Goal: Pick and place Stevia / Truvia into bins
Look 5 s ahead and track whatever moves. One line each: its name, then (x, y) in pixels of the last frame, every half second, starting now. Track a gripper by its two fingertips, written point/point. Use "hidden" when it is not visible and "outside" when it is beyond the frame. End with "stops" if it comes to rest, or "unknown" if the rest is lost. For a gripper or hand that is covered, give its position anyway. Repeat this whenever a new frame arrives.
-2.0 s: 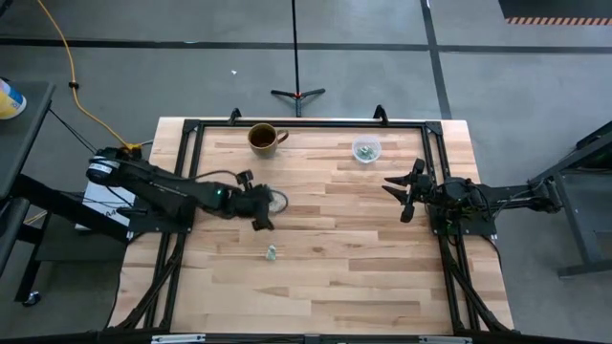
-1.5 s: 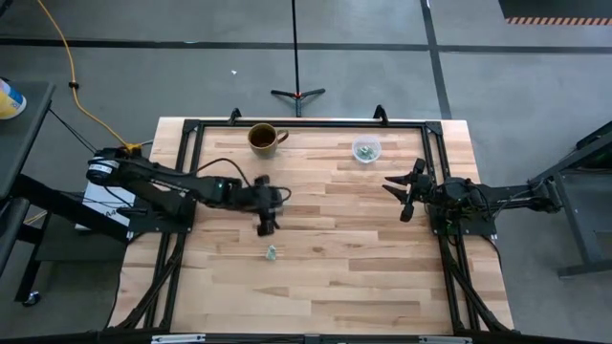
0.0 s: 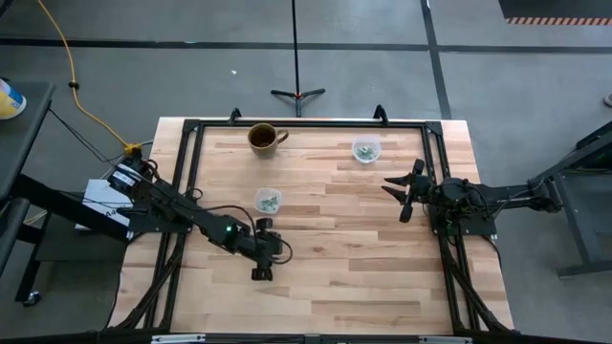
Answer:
robot's left gripper: (280, 247)/(280, 260) (270, 245)/(272, 258) (269, 241)/(275, 263) (271, 240)/(274, 259) (268, 240)/(270, 259) (270, 245)/(271, 253) (272, 209)/(273, 211) (269, 193)/(272, 204) (274, 192)/(275, 200) (245, 189)/(246, 191) (242, 189)/(242, 192)

